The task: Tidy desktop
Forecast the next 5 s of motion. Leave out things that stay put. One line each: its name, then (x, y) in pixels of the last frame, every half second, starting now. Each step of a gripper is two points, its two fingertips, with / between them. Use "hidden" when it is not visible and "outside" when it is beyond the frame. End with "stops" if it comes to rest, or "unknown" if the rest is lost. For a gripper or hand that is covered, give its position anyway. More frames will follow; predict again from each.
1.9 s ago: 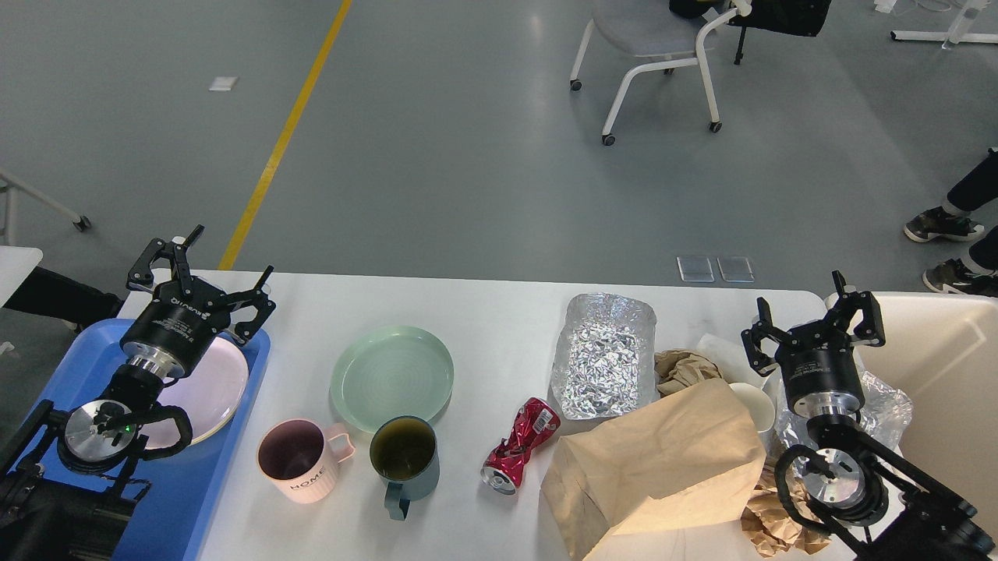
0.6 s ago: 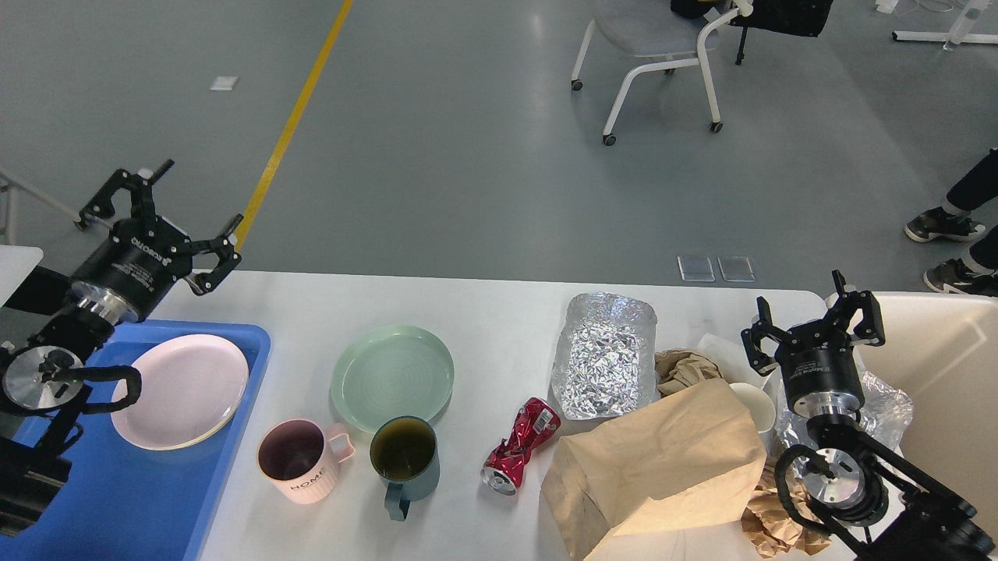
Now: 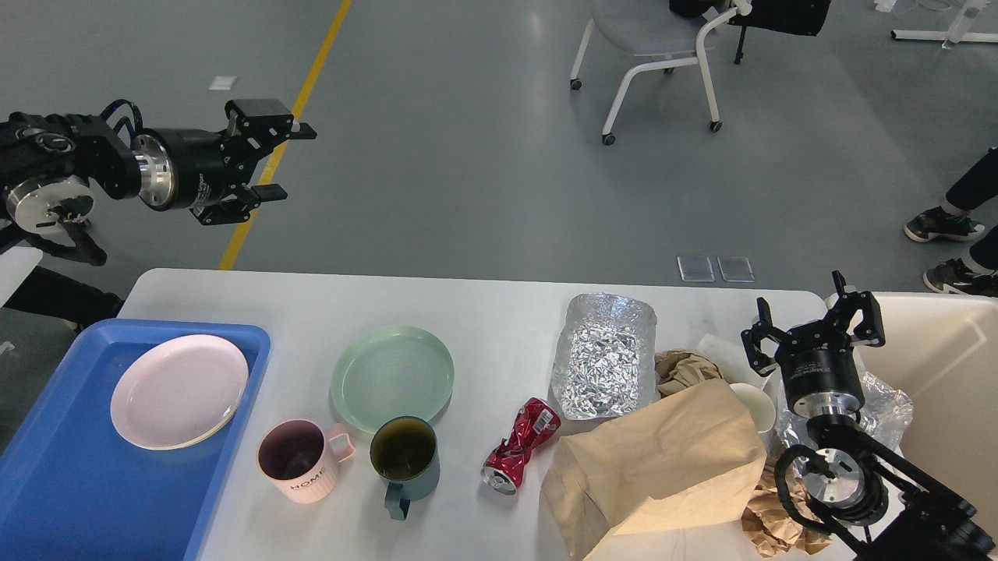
pink HOME mug: (302, 461) (302, 461) (302, 461) (302, 461) (302, 461) (302, 461) (302, 461) (303, 461) (305, 459) (310, 456) (281, 398)
robot's left gripper: (310, 135)/(284, 191) (369, 188)/(306, 208) (380, 259)/(297, 233) (348, 279)/(250, 288) (305, 341)/(220, 362) (281, 425)/(207, 446) (293, 448)/(224, 466) (288, 458)/(229, 480) (289, 468)/(271, 476) (276, 470)/(276, 470) (249, 420)/(249, 420)

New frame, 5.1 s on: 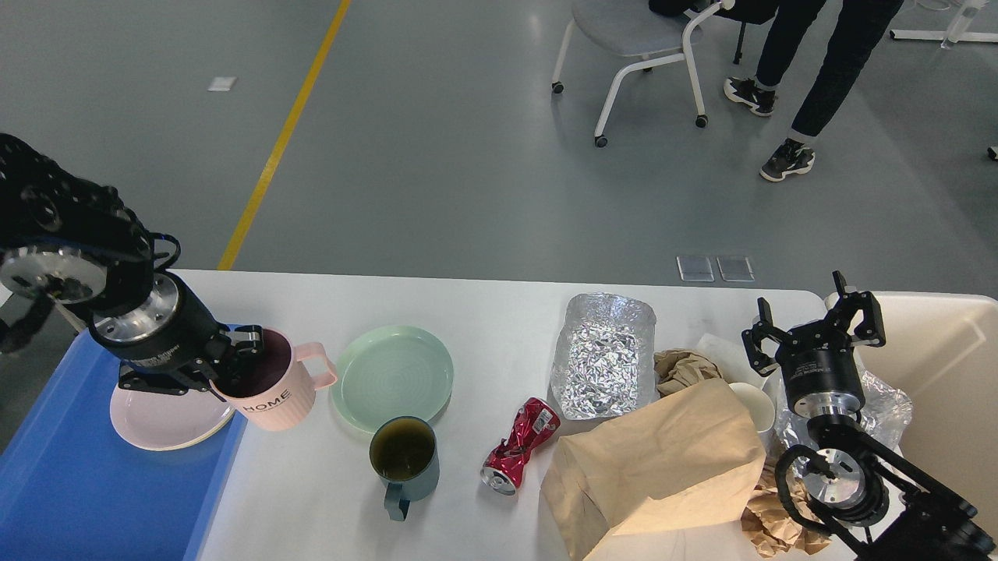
pink HOME mug: (273, 380) (175, 360) (89, 423) (34, 462) (22, 489) (33, 485) stops
grey wheeled chair: (639, 44) (639, 44) (639, 44) (629, 44) (605, 45) (597, 47) (624, 45) stops
robot's left gripper: (228, 391)/(228, 391) (134, 371)/(133, 371) (45, 450)/(43, 451) outside outside (10, 471)/outside outside (82, 281)/outside (270, 247)/(174, 253) (331, 289)/(234, 296) (382, 404)/(306, 411)

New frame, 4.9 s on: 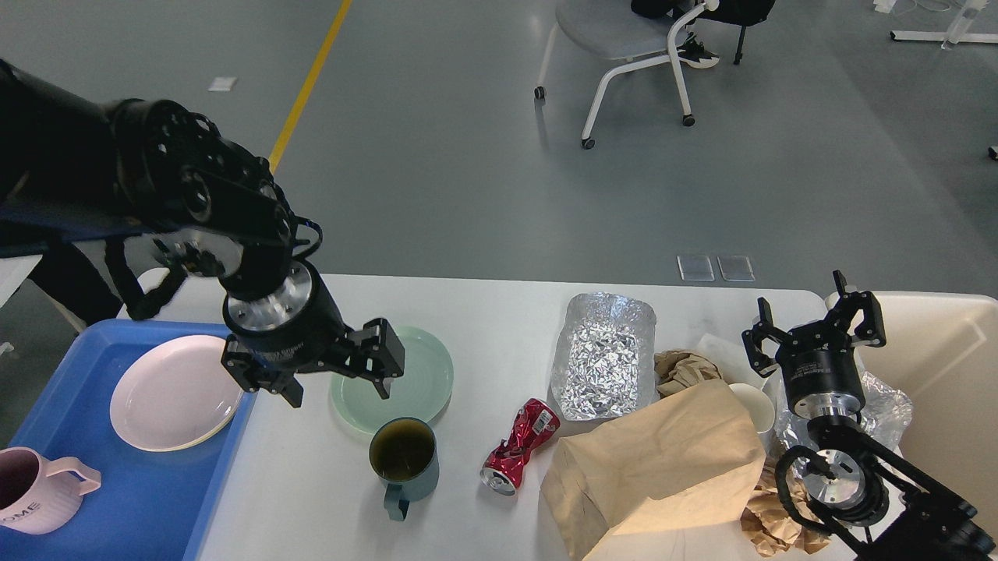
dark teal mug: (405, 464) (405, 464) (405, 464) (405, 464) (390, 458) (369, 435) (312, 353) (210, 361) (125, 470) (125, 500) (127, 504)
robot's left gripper: (380, 388)/(302, 396) (394, 437)/(326, 447) (388, 445)/(326, 461) (389, 457)/(359, 464) (358, 465)/(358, 465) (359, 456)/(359, 456) (279, 353)/(279, 353) (179, 366)/(179, 366) (87, 477)/(87, 477) (89, 510)/(89, 510) (122, 481)/(44, 509)

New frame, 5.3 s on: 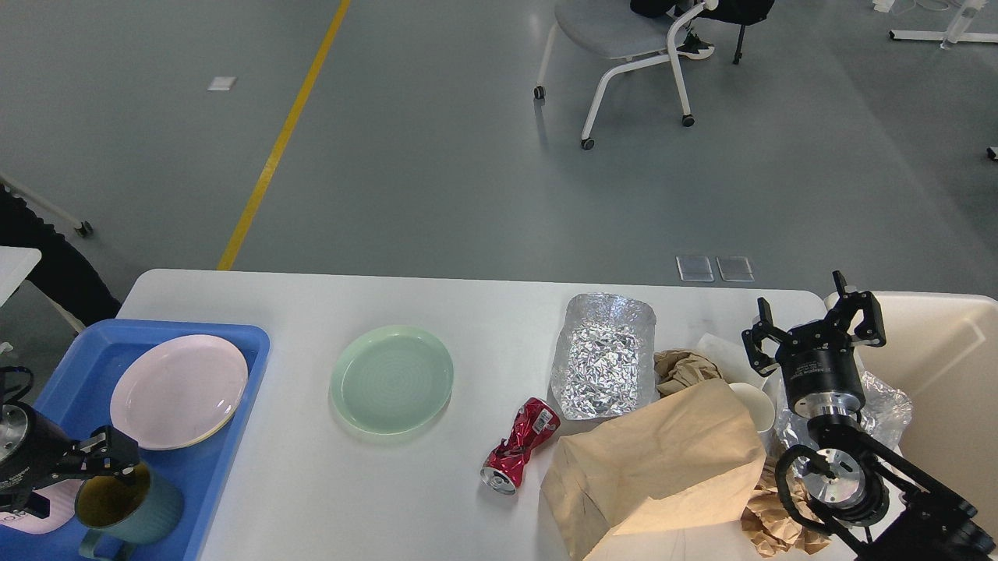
robot's left gripper: (123, 479)/(44, 507) (131, 371)/(42, 391) (274, 254)/(179, 261) (320, 268)/(228, 288) (302, 294)/(222, 322) (327, 350)/(276, 389) (342, 358)/(303, 401) (353, 375)/(316, 410) (360, 407)/(339, 429) (359, 415)/(348, 428) (349, 421)/(349, 421)

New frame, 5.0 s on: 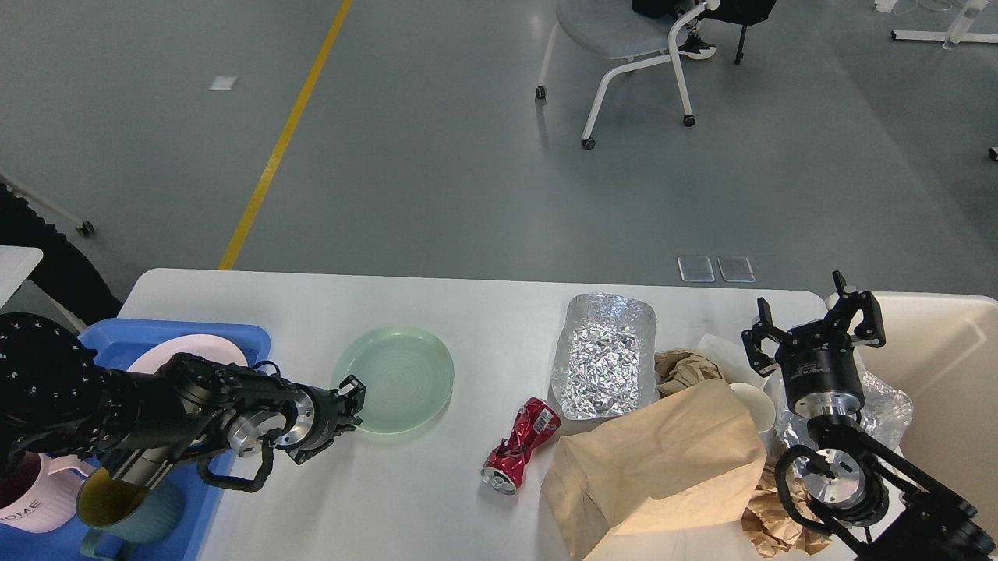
light green plate: (393, 380) (396, 379) (365, 344) (317, 261) (238, 232) (175, 297) (165, 359) (171, 379) (177, 386) stops
robot's left gripper: (349, 421)/(349, 421) (353, 422)/(353, 422) (318, 387)/(318, 387) (237, 300)/(237, 300) (186, 272)/(186, 272) (94, 343)/(94, 343) (105, 423)/(105, 423) (111, 431)/(111, 431) (118, 390)/(74, 443) (97, 265)/(81, 328) (111, 148)/(170, 198)

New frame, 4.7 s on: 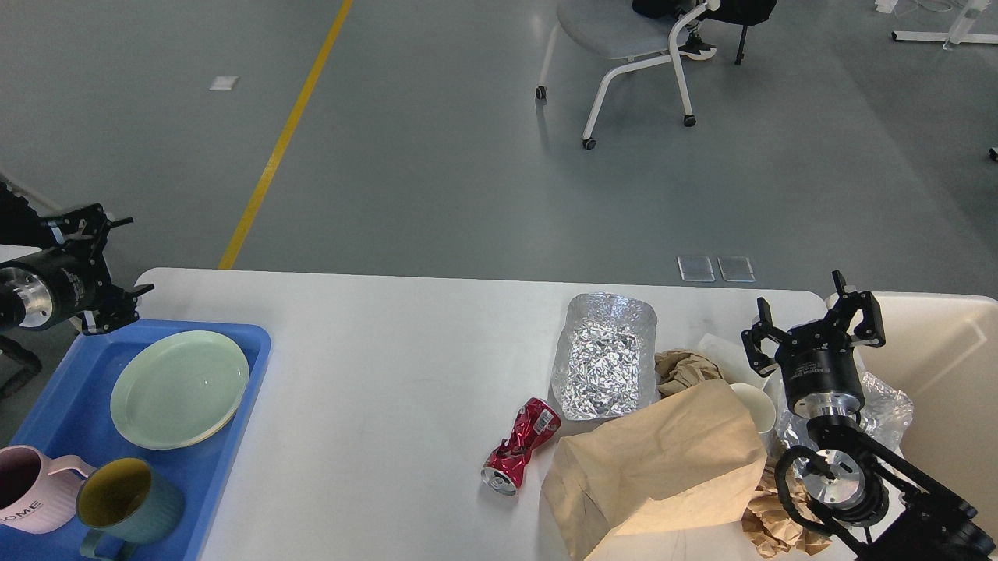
robot's left gripper: (128, 222)/(148, 283) (158, 178)/(217, 224) (147, 239)/(214, 275) (151, 233)/(222, 265) (119, 235)/(194, 264) (134, 230)/(209, 256) (174, 264)/(242, 285) (174, 263)/(244, 284) (181, 263)/(249, 284) (196, 255)/(262, 278) (196, 255)/(262, 278)

